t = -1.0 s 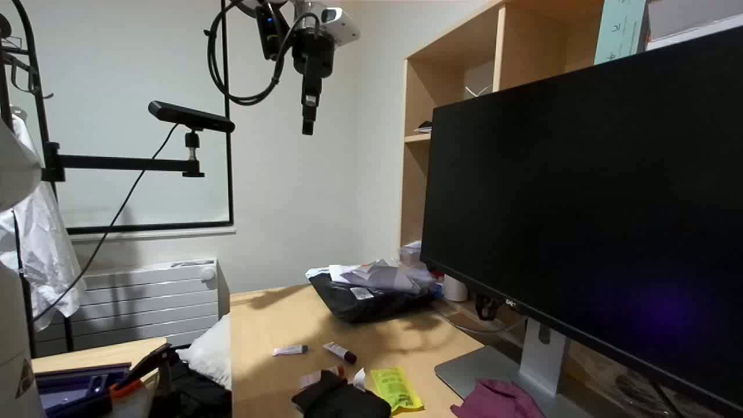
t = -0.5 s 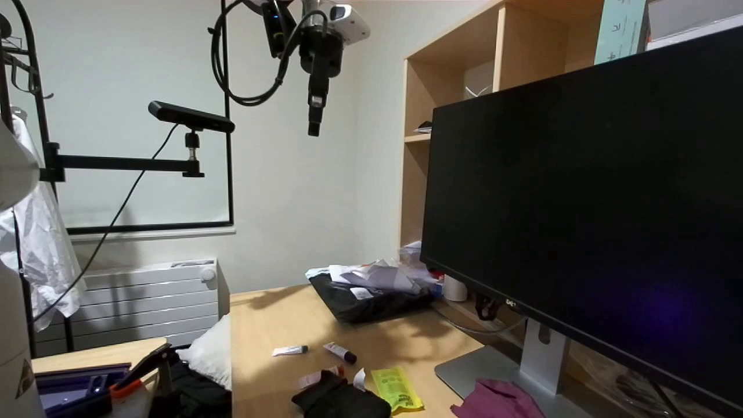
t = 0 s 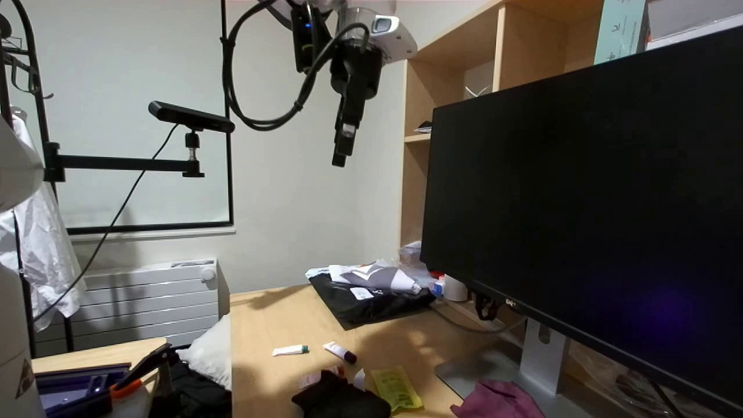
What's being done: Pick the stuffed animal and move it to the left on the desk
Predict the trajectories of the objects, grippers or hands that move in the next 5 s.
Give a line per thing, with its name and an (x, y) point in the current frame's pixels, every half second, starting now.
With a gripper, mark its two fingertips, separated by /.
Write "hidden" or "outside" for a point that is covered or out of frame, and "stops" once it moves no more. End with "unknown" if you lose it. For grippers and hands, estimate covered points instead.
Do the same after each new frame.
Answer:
orange and white stuffed animal: hidden hidden hidden hidden hidden hidden hidden hidden hidden (294, 374) (260, 364)
gripper: (342, 153)/(338, 165) (370, 235)/(361, 239) (373, 245)/(364, 247) (401, 323)/(398, 294) outside/(419, 393) outside outside outside outside (314, 401)/(316, 393) (259, 375)/(261, 368)

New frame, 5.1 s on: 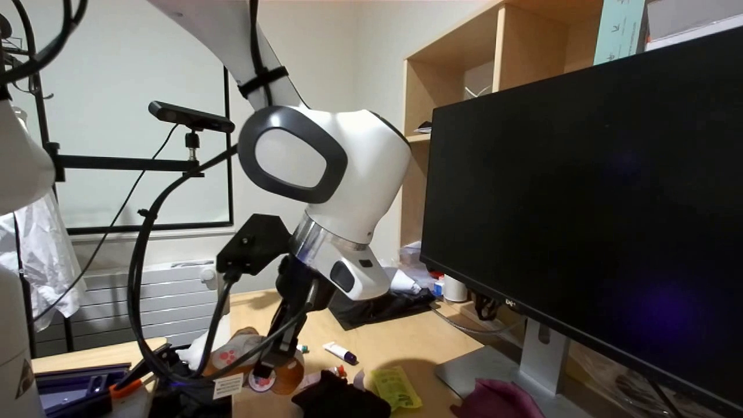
orange and white stuffed animal: (254, 362) (263, 334) (252, 300) (245, 292) (253, 293) (271, 303) (282, 313) (292, 312) (300, 309) stops
gripper: (260, 375)/(262, 368) (266, 343)/(266, 338) (257, 301)/(256, 297) (248, 297)/(246, 294) (257, 294)/(255, 291) (276, 307)/(273, 305) (289, 316)/(288, 313) (290, 316)/(283, 305) (303, 287)/(289, 269) (317, 255)/(301, 238) (344, 215)/(326, 197)

